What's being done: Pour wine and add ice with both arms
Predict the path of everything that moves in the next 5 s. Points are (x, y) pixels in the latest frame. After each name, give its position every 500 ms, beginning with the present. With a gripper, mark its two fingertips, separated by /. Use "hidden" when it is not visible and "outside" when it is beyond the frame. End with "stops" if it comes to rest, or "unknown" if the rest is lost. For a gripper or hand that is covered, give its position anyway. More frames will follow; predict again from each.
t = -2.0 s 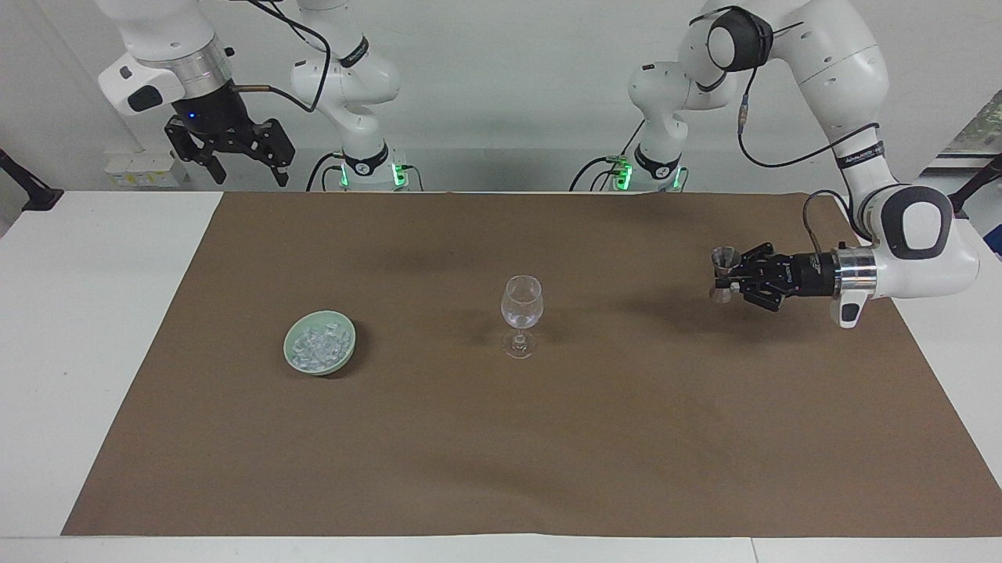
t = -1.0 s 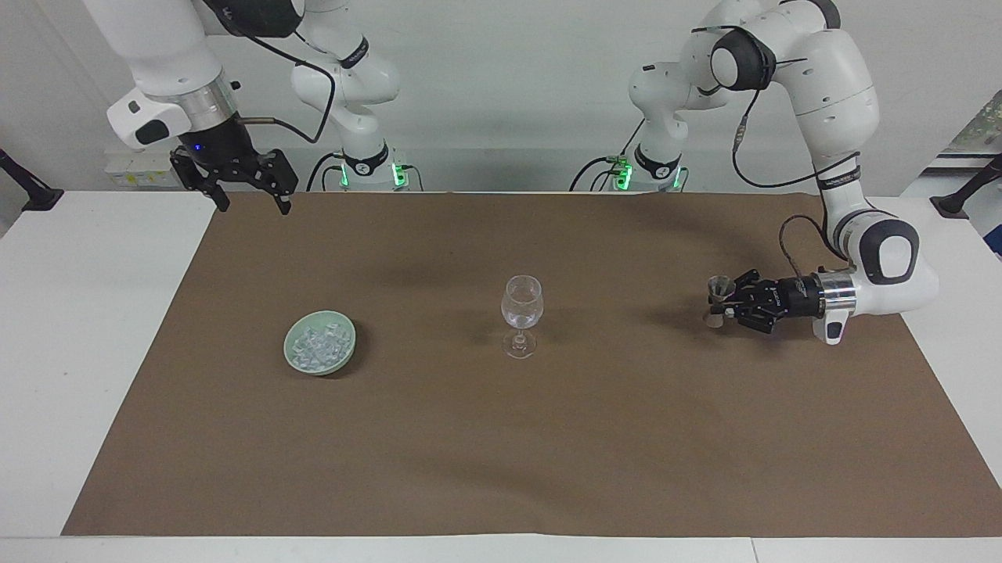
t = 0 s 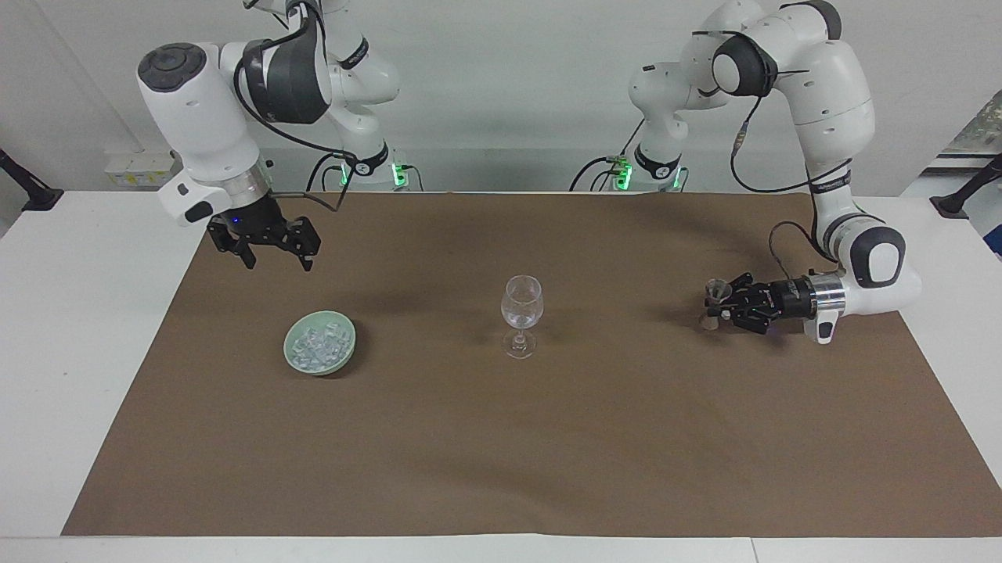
clear ice cube: (316, 341) (316, 341) (316, 341) (316, 341) (316, 341) (316, 341) (316, 340) (305, 325) (307, 300) (327, 271) (368, 253)
robot's left gripper: (706, 315)/(704, 307) (704, 316)/(701, 308) (704, 318)/(700, 309) (703, 319)/(700, 310) (708, 325)/(700, 304) (722, 331)/(708, 298) (748, 320)/(738, 288) (783, 302)/(776, 273) (815, 278)/(812, 258) (835, 244)/(842, 229) (835, 220)/(852, 208)
robot's right gripper: (267, 295)/(317, 297) (279, 321)/(327, 323) (286, 337)/(330, 338) (294, 344)/(334, 345) (302, 346)/(329, 346) (305, 343)/(328, 343) (309, 342)/(325, 342) (298, 328)/(315, 329) (298, 300)/(316, 301) (314, 271)/(333, 271) (362, 253)/(382, 254)

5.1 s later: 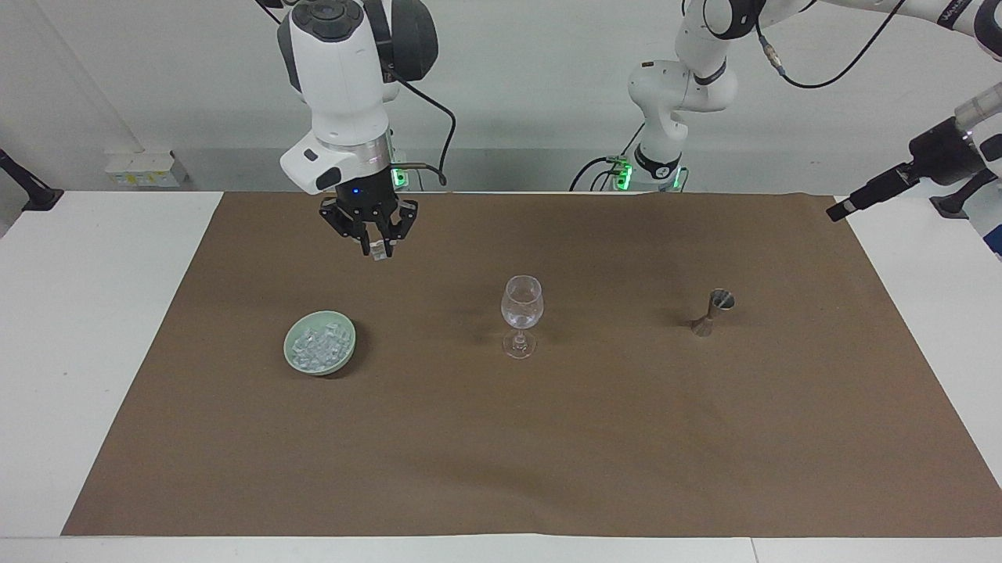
clear ice cube: (379, 250) (401, 251) (461, 266) (504, 278) (517, 284) (521, 286) stops
robot's left gripper: (833, 214)/(854, 203) (824, 173)/(861, 168) (809, 157)/(853, 155) (795, 160)/(851, 161) (786, 192)/(841, 193) (785, 200)/(840, 201) (790, 201)/(845, 201) stops
robot's right gripper: (370, 251)/(389, 252) (416, 256)/(434, 257) (454, 268)/(472, 269) (500, 279)/(518, 281) (507, 287)/(525, 289) stops

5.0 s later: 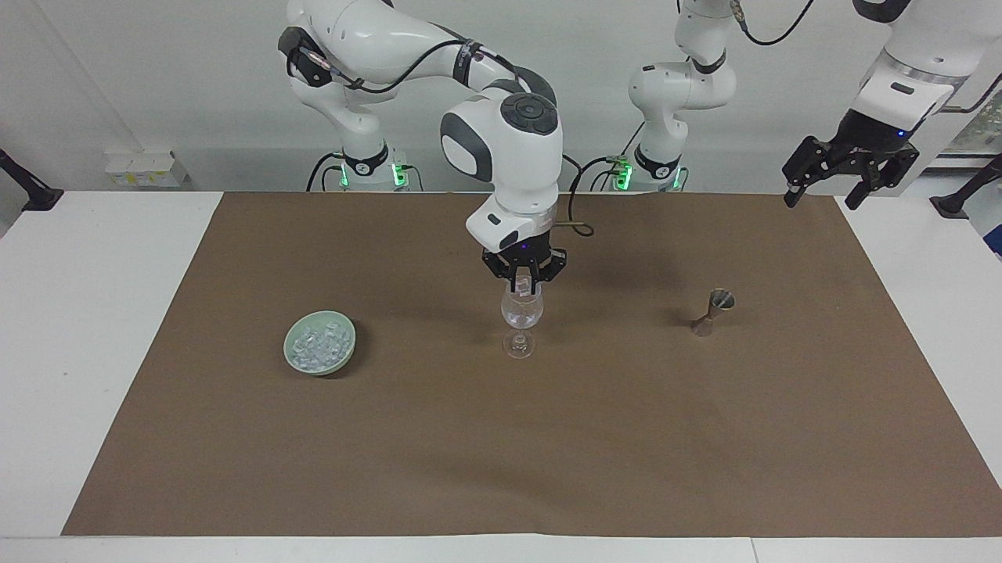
clear ice cube: (524, 286) (524, 286) (522, 301) (520, 315) stops
robot's left gripper: (792, 203)/(849, 205) (793, 200)/(850, 202) (776, 196)/(832, 199) (775, 192)/(831, 194) stops
robot's right gripper: (514, 289)/(531, 291) (513, 289)/(531, 291) (512, 289)/(532, 291) (509, 284)/(530, 285) (496, 275)/(519, 278) (417, 241)/(467, 253) (315, 199)/(368, 211) (261, 182)/(314, 193) (250, 174)/(302, 185) (243, 177)/(298, 185) (245, 181)/(299, 189)

